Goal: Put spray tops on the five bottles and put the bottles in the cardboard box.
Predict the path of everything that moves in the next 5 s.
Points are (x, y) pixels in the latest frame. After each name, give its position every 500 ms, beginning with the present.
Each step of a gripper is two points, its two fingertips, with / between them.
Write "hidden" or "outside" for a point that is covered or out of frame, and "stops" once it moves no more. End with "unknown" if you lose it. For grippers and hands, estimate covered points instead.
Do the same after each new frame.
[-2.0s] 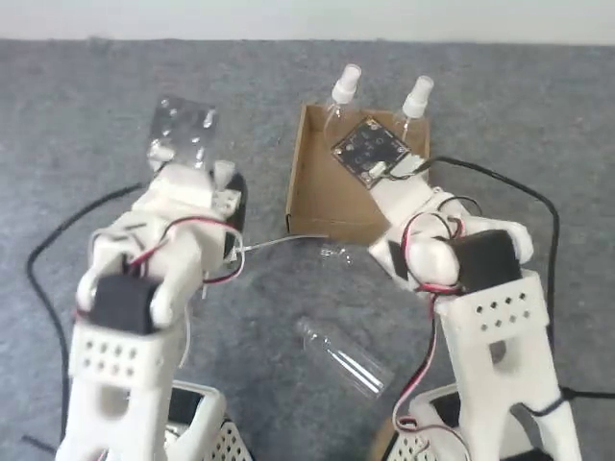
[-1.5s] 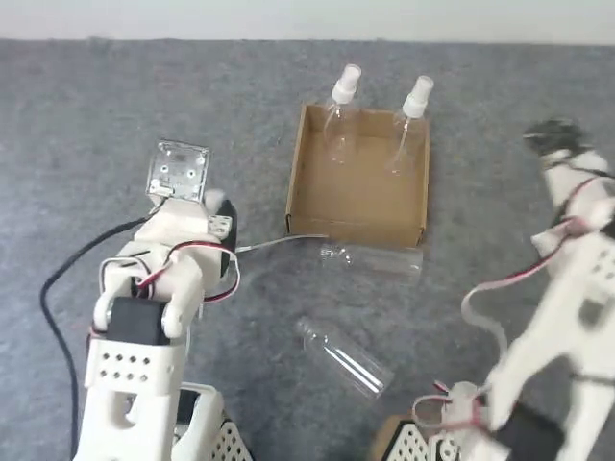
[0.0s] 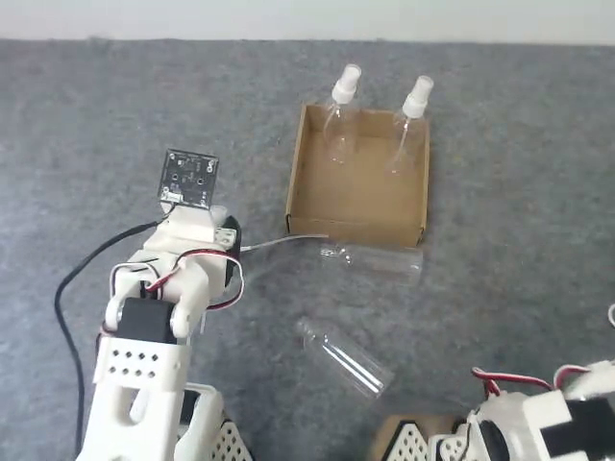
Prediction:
right gripper: outside (531, 280)/(553, 268) (493, 281)/(507, 275) (472, 291)/(484, 287) (461, 300)/(472, 298) stops

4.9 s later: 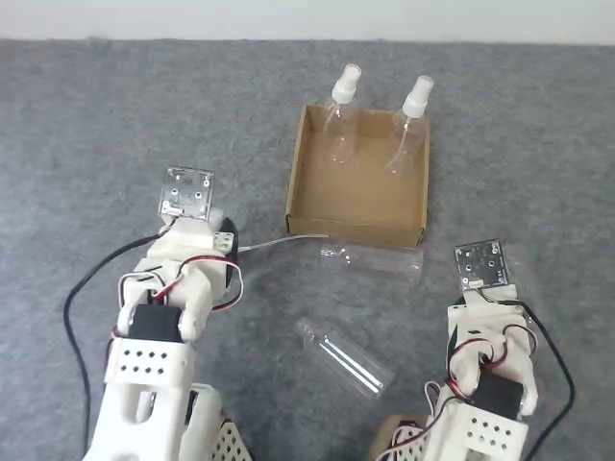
clear plastic bottle: (520, 285) (520, 285) hidden hidden (523, 286) (535, 290) (546, 295) (543, 297) (543, 297) (545, 297) (553, 297)
right gripper: (460, 300)/(471, 297) (458, 302)/(470, 299) (477, 305)/(489, 303) (501, 293)/(514, 289) (514, 277)/(534, 267) (523, 286)/(555, 274) (551, 277)/(587, 270) (549, 273)/(587, 259) (539, 292)/(576, 262) (545, 293)/(582, 266) (575, 285)/(608, 265)

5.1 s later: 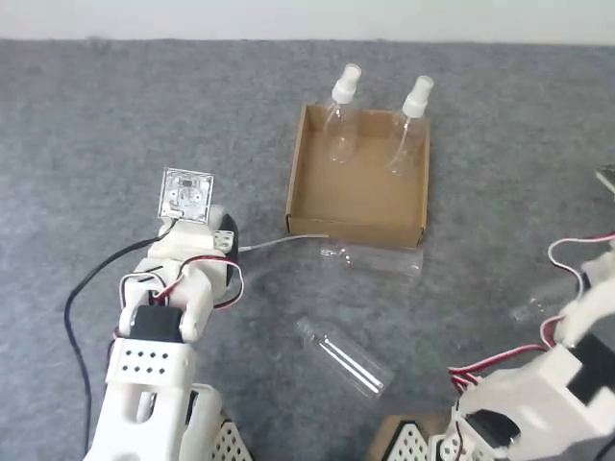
right gripper: (586, 292)/(613, 272) (566, 318)/(600, 291) (514, 295)/(550, 270) (512, 289)/(549, 259) (525, 295)/(558, 262) (538, 302)/(567, 267) (540, 300)/(568, 268) (536, 294)/(565, 269) (532, 287)/(562, 270) (531, 289)/(558, 271) (533, 277)/(560, 259)

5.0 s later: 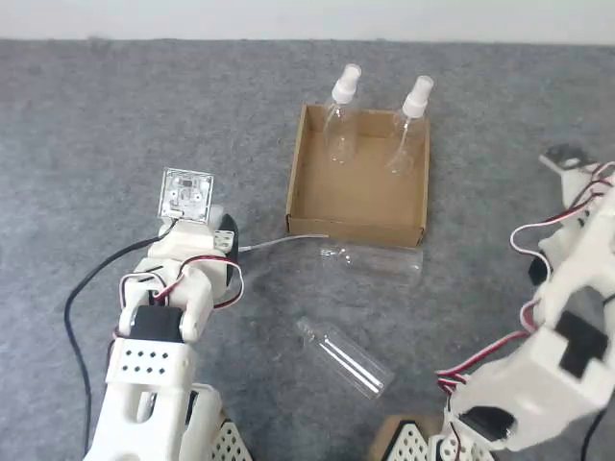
clear plastic bottle: hidden hidden (396, 249) (336, 270) (304, 241) (272, 279) (273, 281) (272, 281) (272, 281) (273, 281) (277, 272)
white spray top with tube: (211, 244) (211, 244) (211, 244) (193, 194) (152, 140) (194, 158) (215, 177) (227, 179) (230, 179) (236, 177) (244, 188)
left gripper: (207, 214)/(228, 214) (207, 214)/(228, 214) (207, 214)/(228, 214) (181, 159)/(208, 158) (115, 103)/(153, 93) (158, 119)/(189, 109) (184, 137)/(212, 130) (198, 140)/(227, 132) (202, 139)/(233, 132) (209, 136)/(241, 131) (220, 150)/(250, 146)
right gripper: (536, 280)/(563, 262) (490, 233)/(524, 217) (376, 267)/(408, 243) (312, 269)/(344, 243) (277, 238)/(314, 205) (249, 277)/(280, 252) (252, 282)/(282, 255) (251, 283)/(281, 256) (251, 283)/(281, 256) (251, 283)/(282, 255) (256, 275)/(285, 246)

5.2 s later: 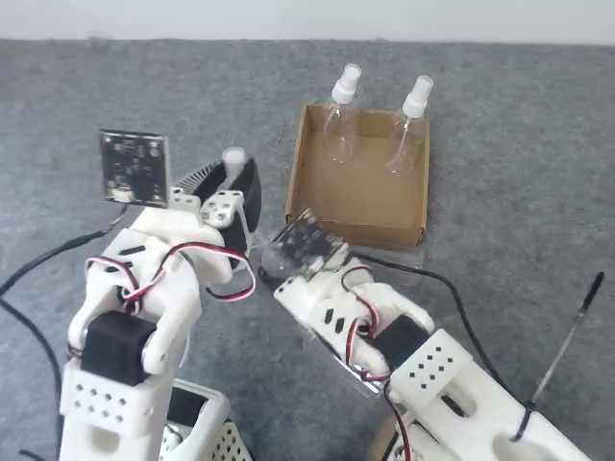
clear plastic bottle: (279, 267) (282, 264) (286, 262) (289, 259) (290, 261) (292, 258) (298, 229) (305, 201) (287, 206) (301, 209) (353, 179)
white spray top with tube: (246, 196) (258, 205) (269, 214) (281, 223) (282, 228) (284, 226) (289, 195) (295, 164) (275, 169) (293, 176) (354, 147)
left gripper: (223, 159)/(253, 157) (234, 165)/(267, 166) (246, 170)/(282, 174) (258, 175)/(297, 183) (243, 175)/(281, 183) (233, 180)/(272, 189) (241, 202)/(286, 219) (249, 224)/(300, 249) (248, 229)/(300, 259) (241, 223)/(291, 252) (221, 217)/(250, 229)
right gripper: (259, 269)/(286, 240) (262, 267)/(289, 233) (264, 265)/(292, 225) (266, 263)/(295, 218) (265, 257)/(294, 221) (264, 247)/(295, 218) (269, 218)/(303, 194) (274, 190)/(311, 170) (257, 196)/(294, 175) (272, 199)/(309, 180) (327, 163)/(364, 153)

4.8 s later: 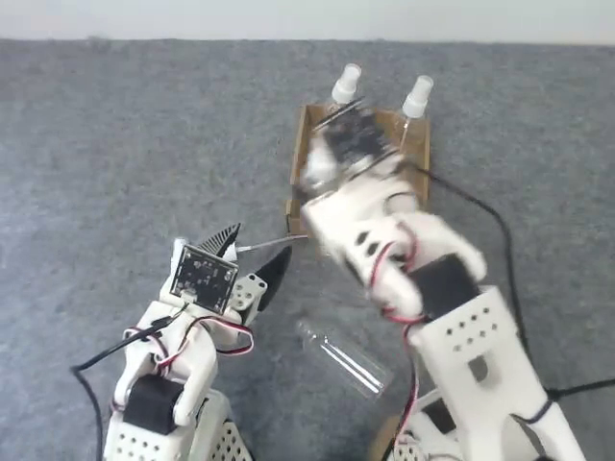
clear plastic bottle: (325, 197) (371, 162) (333, 165) stops
white spray top with tube: (321, 168) (376, 129) (332, 136) (329, 137) (331, 137) (333, 137) stops
left gripper: (240, 223)/(291, 246) (202, 211)/(208, 211) stops
right gripper: (297, 187)/(334, 170) (348, 141)/(384, 137) (312, 149)/(346, 142) (311, 150)/(345, 142) (311, 148)/(350, 140) (310, 146)/(355, 138) (309, 154)/(358, 142) (312, 148)/(362, 137) (335, 187)/(384, 169) (357, 249)/(399, 219) (363, 279)/(395, 242)

